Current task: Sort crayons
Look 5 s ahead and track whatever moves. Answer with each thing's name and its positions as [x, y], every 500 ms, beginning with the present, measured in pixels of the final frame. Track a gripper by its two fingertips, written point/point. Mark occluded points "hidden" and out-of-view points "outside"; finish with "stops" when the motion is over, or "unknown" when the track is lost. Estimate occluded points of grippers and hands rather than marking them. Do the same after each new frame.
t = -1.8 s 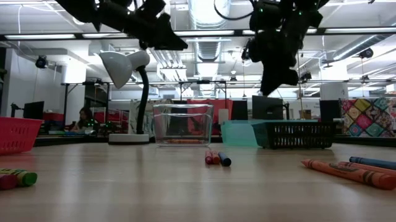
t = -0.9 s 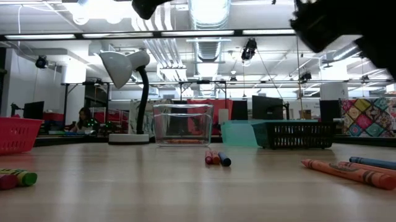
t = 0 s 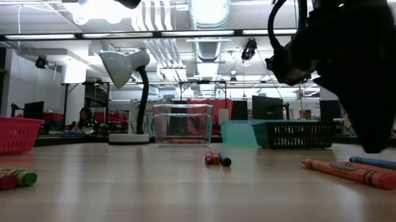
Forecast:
blue crayon: [380, 164] [380, 164] [372, 163] [350, 134] hidden hidden hidden hidden hidden hidden hidden
robot's left gripper: outside outside outside outside outside outside [166, 14]/[169, 14] [166, 16]/[169, 17] [166, 17]/[169, 17] [165, 20]/[168, 21] [165, 20]/[168, 21]
robot's right gripper: [377, 147]/[382, 144] [367, 167]/[372, 162] [360, 171]/[361, 170] [312, 129]/[312, 129] [248, 83]/[248, 83] [249, 105]/[249, 105] [254, 126]/[254, 126] stops

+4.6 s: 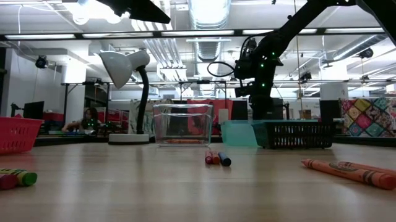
green crayon: [4, 172] [4, 172] [4, 172] [4, 172] [4, 172] [4, 172] [4, 172] [5, 172] [9, 171] [13, 171] [13, 171]
robot's left gripper: [165, 20]/[168, 21] [165, 20]/[168, 21] [164, 23]/[168, 22] [163, 29]/[165, 24] [154, 21]/[152, 11] [130, 43]/[120, 29] [22, 110]/outside [4, 156]/outside [14, 157]/outside [21, 158]/outside [28, 152]/outside
robot's right gripper: [254, 125]/[254, 125] [253, 125]/[253, 125] [244, 106]/[246, 106] [228, 63]/[229, 65] [230, 41]/[230, 45] [249, 34]/[246, 40] [248, 37]/[246, 43] [242, 47]/[240, 52] [242, 64]/[240, 68] [242, 64]/[240, 68] [234, 57]/[232, 61]

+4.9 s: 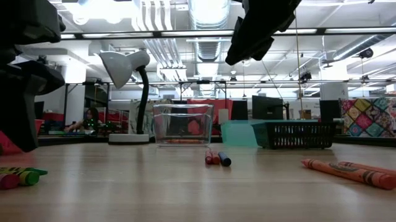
green crayon: [13, 171] [13, 171] [13, 171] [15, 170] [24, 168] [39, 150] hidden hidden hidden hidden hidden
robot's left gripper: [29, 150]/outside [28, 156]/outside [26, 156]/outside [13, 164]/outside [25, 169]/outside [27, 167]/[25, 168] [79, 57]/[79, 57] outside outside outside outside
robot's right gripper: [234, 57]/[232, 61] [233, 56]/[231, 61] [232, 55]/[230, 60] [232, 55]/[230, 60] [230, 54]/[229, 59] [220, 52]/[219, 56] [218, 50]/[217, 54] [216, 48]/[215, 52] [214, 48]/[213, 52] [214, 50]/[214, 54] [219, 59]/[218, 62]

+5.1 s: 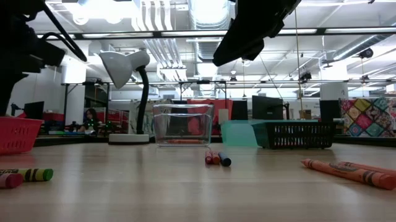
robot's left gripper: outside outside [67, 71]/[67, 71] [116, 47]/[113, 49] [123, 38]/[120, 39] [130, 32]/[127, 32] [132, 33]/[129, 34] stops
robot's right gripper: [219, 59]/[218, 62] [213, 53]/[212, 56] [214, 54]/[215, 59] [329, 83]/[333, 88] outside outside [373, 144]/[381, 147] [352, 152]/[360, 154] [340, 152]/[347, 154] [346, 166]/[353, 166] [338, 168]/[344, 168]

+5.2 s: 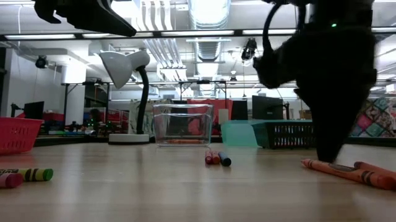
red-orange crayon: [381, 171] [381, 171] [381, 171] [385, 172] [384, 174] [350, 133] [290, 74] [218, 70] [201, 89] [187, 108] [184, 122]
orange crayon: [349, 173] [349, 173] [349, 173] [348, 173] [340, 173] [316, 172] [286, 171] [274, 170] stops
robot's left gripper: [135, 33]/[133, 34] [137, 27]/[135, 27] [141, 27]/[140, 27] [142, 28]/[141, 28] [142, 27]/[141, 27] [142, 27]/[141, 27] [143, 24]/[142, 23] [132, 7]/[132, 5] outside outside [122, 3]/[122, 2]
robot's right gripper: [327, 159]/[329, 159] [354, 124]/[340, 126] [395, 127]/[347, 126] outside/[355, 162] outside/[370, 176] [391, 174]/[390, 174] [299, 68]/[299, 68] [227, 69]/[227, 69] [195, 86]/[195, 86] [192, 112]/[192, 112] [192, 124]/[192, 124]

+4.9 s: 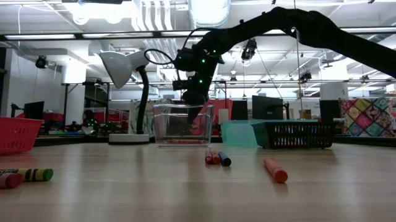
red-orange crayon: [184, 121] [184, 128] [184, 128] [184, 141] stops
robot's left gripper: [121, 2]/[122, 1] [124, 6]/[125, 5] [124, 6]/[125, 5] [124, 7]/[125, 6] [129, 15]/[131, 13] [143, 11]/[145, 8] [134, 17]/[134, 15] [89, 48]/[81, 45] outside outside outside
robot's right gripper: [191, 120]/[191, 120] [192, 127]/[192, 127] [192, 127]/[192, 127] [191, 125]/[192, 125] [189, 94]/[189, 94] [199, 54]/[199, 55] [219, 21]/[218, 23] [270, 22]/[267, 25] [273, 31]/[270, 34] [259, 22]/[257, 25] [235, 8]/[232, 12]

